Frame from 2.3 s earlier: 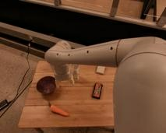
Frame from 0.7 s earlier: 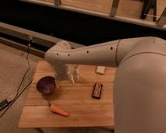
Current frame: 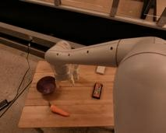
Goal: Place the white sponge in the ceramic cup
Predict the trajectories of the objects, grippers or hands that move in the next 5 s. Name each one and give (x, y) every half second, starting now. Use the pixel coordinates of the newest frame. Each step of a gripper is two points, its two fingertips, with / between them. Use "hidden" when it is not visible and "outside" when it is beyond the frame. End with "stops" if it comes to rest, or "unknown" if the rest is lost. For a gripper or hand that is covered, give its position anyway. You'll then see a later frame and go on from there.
robot's right gripper: (58, 87)/(74, 85) (58, 87)/(74, 85) (58, 87)/(74, 85) (58, 87)/(74, 85) (64, 80)/(80, 81) (72, 73)/(87, 74) (90, 71)/(106, 72) (96, 66)/(111, 67) (93, 64)/(106, 65) (93, 64)/(105, 65) (95, 68)/(107, 70)

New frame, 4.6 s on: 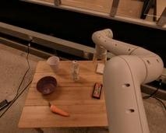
white sponge: (101, 69) (101, 69) (101, 69) (101, 69) (101, 69) (101, 69) (97, 65) (93, 62) (86, 56) (78, 53) (74, 54)
robot's right gripper: (93, 64)/(106, 66) (95, 68)/(107, 70) (96, 69)/(107, 71) (95, 69)/(107, 71) (96, 70)/(106, 71) (100, 70)/(101, 70) (99, 68)/(99, 68) (93, 65)/(94, 65) (86, 59)/(87, 59) (79, 56)/(80, 56) (74, 56)/(75, 56)

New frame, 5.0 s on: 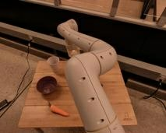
white sponge: (74, 54) (68, 54) (62, 54) (57, 54) (55, 55) (54, 57) (53, 58) (52, 58) (52, 58) stops
robot's right gripper: (74, 56)/(75, 56) (67, 57)/(68, 57) (60, 58)/(61, 57) (56, 57)/(57, 56) (56, 58)/(57, 57) (54, 58)/(55, 58) (52, 59)/(53, 59) (51, 59)/(52, 58) (51, 58)/(52, 58) (51, 57)/(51, 57) (52, 57)/(53, 56)

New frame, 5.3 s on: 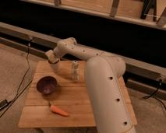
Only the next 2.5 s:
white sponge: (52, 57) (52, 57) (51, 58) (51, 58) (54, 61) (54, 61)
robot's right gripper: (53, 58)/(54, 58) (51, 60)/(55, 58) (48, 63)/(57, 56) (47, 63)/(57, 55) stops

